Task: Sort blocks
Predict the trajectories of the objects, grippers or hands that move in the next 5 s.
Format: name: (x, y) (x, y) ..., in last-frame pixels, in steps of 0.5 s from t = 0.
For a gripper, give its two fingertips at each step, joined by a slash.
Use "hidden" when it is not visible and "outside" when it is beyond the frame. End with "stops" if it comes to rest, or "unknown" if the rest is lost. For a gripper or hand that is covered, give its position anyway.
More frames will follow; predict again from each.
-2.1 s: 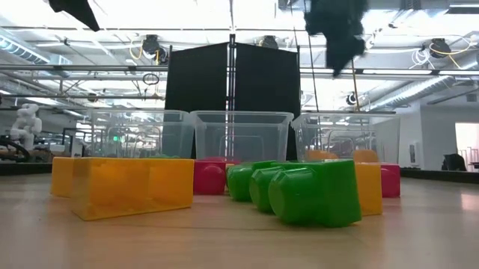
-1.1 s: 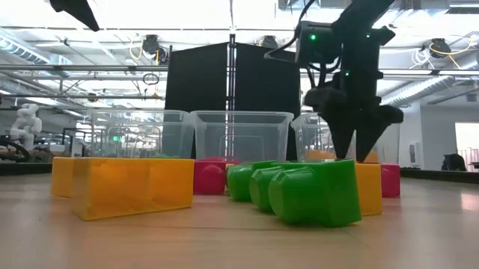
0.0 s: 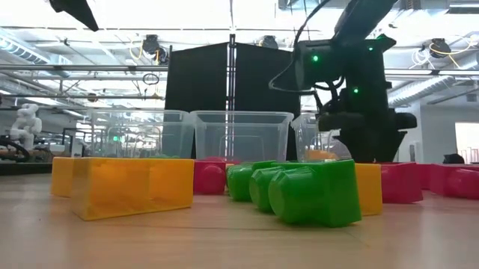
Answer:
pink block: (423, 176) (423, 176) (423, 176) (395, 161) (285, 95) (257, 81) (233, 119) (229, 153) (237, 158) stops
robot's right gripper: (367, 178)/(383, 175) (378, 155)/(389, 151) (420, 196)/(432, 193) (391, 178)/(399, 178) (275, 93)/(284, 97) (247, 83)/(255, 88) (224, 114)/(233, 117) (228, 81)/(240, 88) (309, 16)/(315, 30) (379, 59)/(380, 76) (426, 106)/(415, 122)

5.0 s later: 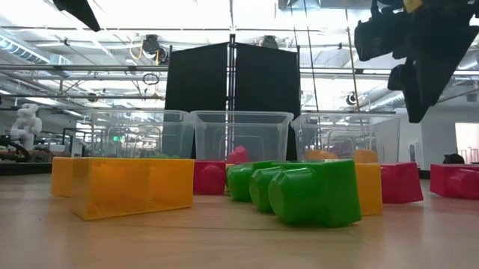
pink block: (457, 182) (457, 182) (456, 182) (388, 150) (321, 119) (253, 87) (254, 125) (251, 153) (251, 158) stops
robot's right gripper: (426, 106)/(415, 122) (469, 145)/(437, 153) outside/(448, 204) (456, 206)/(442, 202) (254, 120)/(260, 121) (239, 80)/(246, 82) (239, 121)/(246, 123) (233, 101)/(247, 106) (268, 61)/(271, 74) (319, 75)/(332, 90) (343, 97)/(378, 116)

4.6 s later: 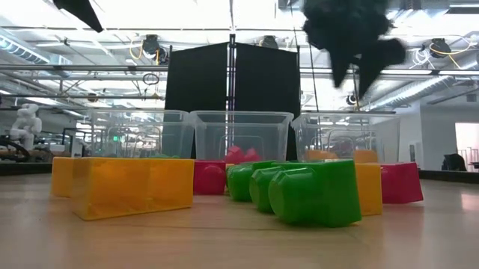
pink block: (397, 183) (397, 183) (398, 183) (398, 182) (370, 178) (363, 180) (363, 180) (363, 180) hidden hidden hidden
robot's right gripper: (336, 87)/(357, 99) (346, 107)/(384, 124) (358, 147)/(401, 161) (381, 213)/(424, 215) (391, 213)/(401, 212) (369, 153)/(369, 153) (348, 81)/(357, 87) (332, 130)/(359, 133) (335, 179)/(365, 173) (348, 201)/(363, 196) (305, 171)/(319, 169)

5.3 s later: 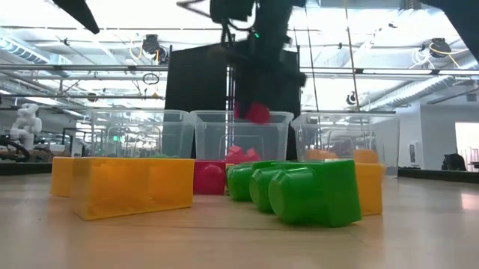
pink block: (252, 113) (241, 118) (235, 122) hidden hidden hidden hidden hidden hidden hidden hidden
large orange block: (353, 189) (353, 189) (353, 189) (353, 189) (353, 189) (353, 189) (353, 189) (376, 129) hidden hidden hidden
robot's right gripper: (247, 118)/(259, 120) (227, 87)/(236, 90) (219, 127)/(237, 131) (225, 43)/(241, 57) (268, 41)/(281, 58) (284, 85)/(289, 105) (291, 103)/(290, 131) (305, 186)/(303, 190) (301, 200)/(302, 198) (289, 165)/(294, 164) (297, 93)/(305, 92)

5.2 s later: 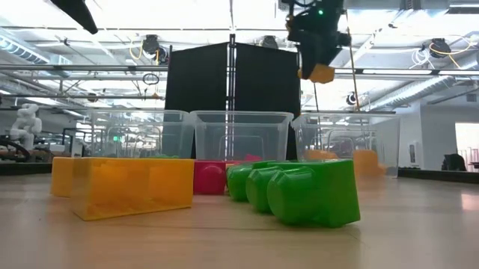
orange block: (317, 73) (334, 97) (339, 133) (344, 167) hidden hidden hidden hidden hidden hidden hidden
orange block: (230, 176) (230, 176) (230, 176) (230, 176) (230, 176) (230, 176) (230, 176) (226, 170) (214, 150) (230, 102) (293, 81)
robot's right gripper: (306, 79)/(316, 77) (331, 99)/(342, 93) (332, 122)/(347, 115) (305, 100)/(319, 103) (225, 63)/(233, 77) (201, 132)/(209, 137) (197, 142)/(200, 144) (204, 187)/(209, 184) (198, 167)/(202, 166) (219, 104)/(222, 104) (287, 87)/(289, 87)

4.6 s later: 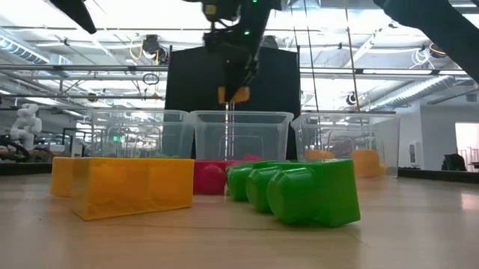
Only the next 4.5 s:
orange block: (234, 94) (302, 79) (344, 117) (348, 138) hidden hidden hidden hidden hidden hidden
robot's right gripper: (226, 100)/(228, 100) (296, 87)/(299, 87) (338, 125)/(343, 123) (339, 135)/(353, 132) (309, 86)/(322, 90) outside/(280, 9) outside outside/(417, 62) outside (472, 202)/(408, 190)

